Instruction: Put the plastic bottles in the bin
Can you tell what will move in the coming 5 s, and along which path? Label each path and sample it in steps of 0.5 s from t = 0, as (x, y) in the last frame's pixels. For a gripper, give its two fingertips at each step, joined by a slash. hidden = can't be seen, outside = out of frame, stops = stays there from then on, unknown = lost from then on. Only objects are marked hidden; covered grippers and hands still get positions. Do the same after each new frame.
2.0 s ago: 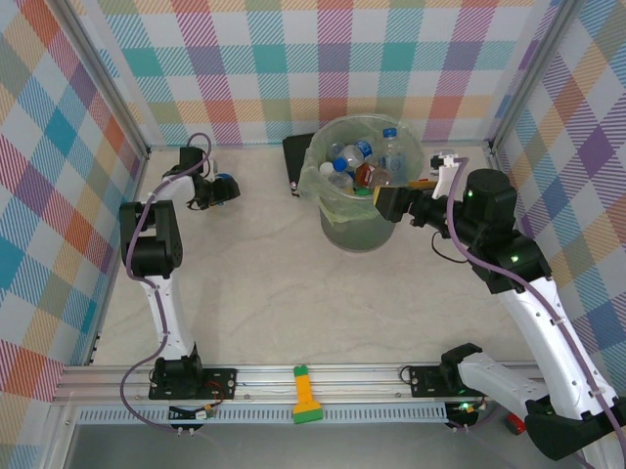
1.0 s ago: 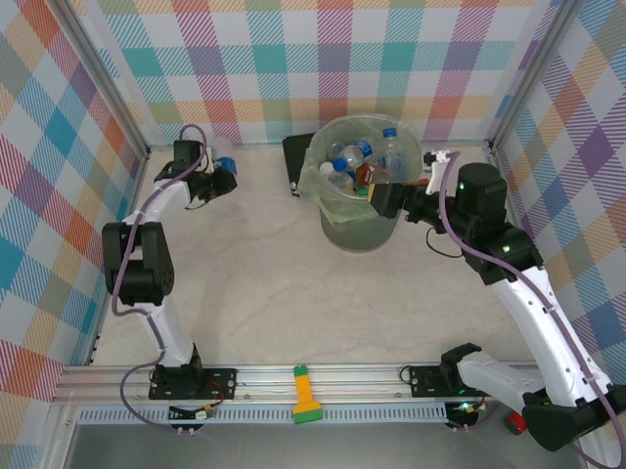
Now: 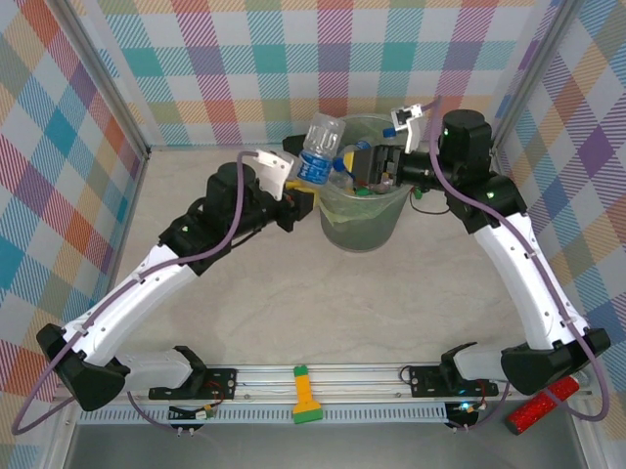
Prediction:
clear plastic bottle with blue label and white cap: (318, 158) (343, 181) (345, 179) (352, 173) (383, 161) (394, 168) (393, 176) (386, 177) (381, 176) stops
robot's left gripper: (306, 187)/(314, 192) (323, 206)/(330, 213) (323, 204)/(332, 213) (300, 191)/(334, 220) (266, 200)/(304, 222) (260, 205)/(298, 225) (259, 205)/(297, 225) (255, 205)/(294, 224) (252, 208)/(290, 227) stops
robot's right gripper: (346, 159)/(363, 157) (339, 154)/(354, 155) (343, 155)/(354, 156) (357, 146)/(370, 146) (386, 134)/(407, 133) (385, 148)/(406, 145) (382, 153)/(403, 150) (367, 156)/(387, 147) (359, 153)/(392, 139) (371, 156)/(394, 148) (370, 166)/(388, 160)

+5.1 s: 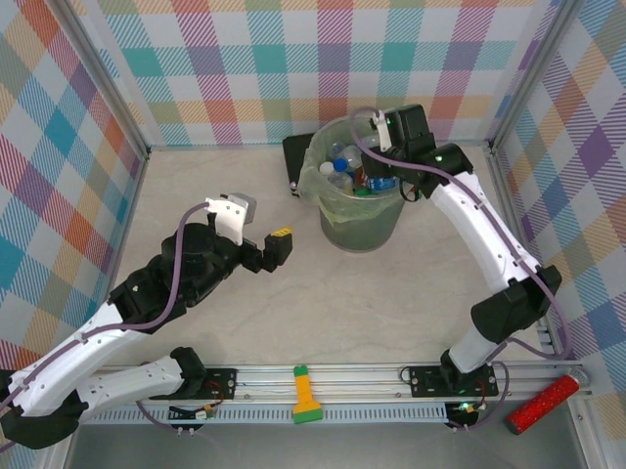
clear plastic bottle with blue label and white cap: (381, 175) (384, 169) (377, 171) (374, 170) (374, 170) (374, 169) (373, 169) (369, 168) stops
robot's left gripper: (249, 210)/(288, 228) (242, 211)/(282, 229) (245, 212)/(284, 229) (244, 212)/(283, 229) (242, 212)/(281, 229) (242, 213)/(281, 229) (241, 213)/(280, 229) (241, 212)/(280, 227) (215, 221)/(258, 223) (185, 242)/(225, 233) (172, 249)/(207, 237)
robot's right gripper: (371, 159)/(390, 153) (374, 148)/(395, 143) (362, 157)/(382, 154) (355, 151)/(374, 148) (350, 154)/(370, 151) (375, 149)/(396, 147) (364, 153)/(388, 151) (384, 139)/(422, 135) (409, 189)/(451, 188) (435, 223)/(476, 229) (423, 236)/(460, 238)

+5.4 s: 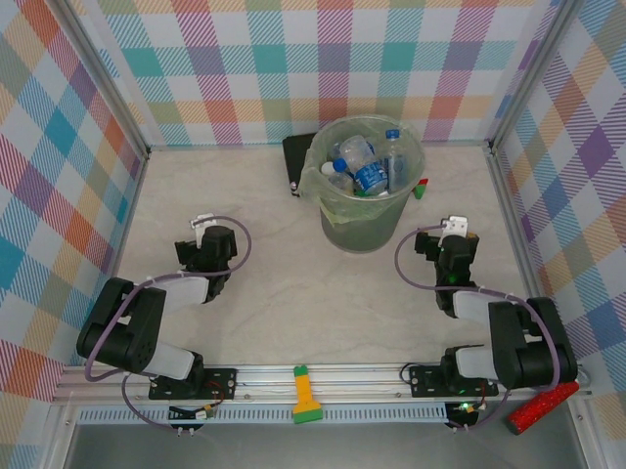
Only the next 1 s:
robot's left gripper: (185, 241)/(219, 234) (193, 237)/(227, 233) (194, 232)/(228, 228)
robot's right gripper: (427, 229)/(462, 234) (415, 229)/(448, 230) (414, 225)/(448, 226)

